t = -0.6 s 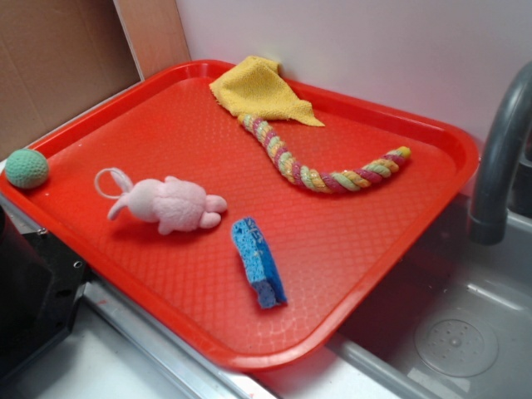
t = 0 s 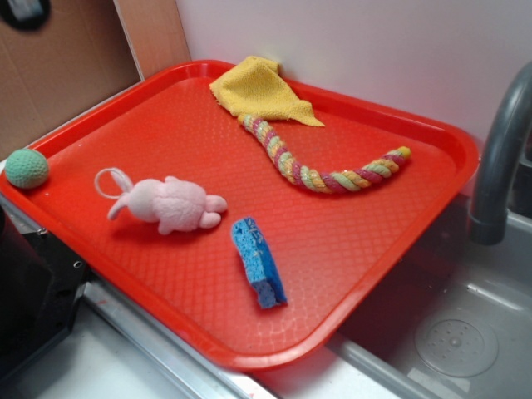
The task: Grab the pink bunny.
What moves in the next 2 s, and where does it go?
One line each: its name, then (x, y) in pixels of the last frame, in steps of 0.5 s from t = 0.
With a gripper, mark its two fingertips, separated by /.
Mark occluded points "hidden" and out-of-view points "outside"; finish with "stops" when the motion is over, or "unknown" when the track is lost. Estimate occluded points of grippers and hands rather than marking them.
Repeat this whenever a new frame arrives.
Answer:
pink plush bunny: (166, 204) (168, 201) (170, 196) (104, 121) (38, 47)
robot's right gripper: (10, 14)/(44, 28) (136, 140)/(147, 176) (188, 184)/(192, 223) (150, 144)/(155, 171) (40, 34)/(64, 45)

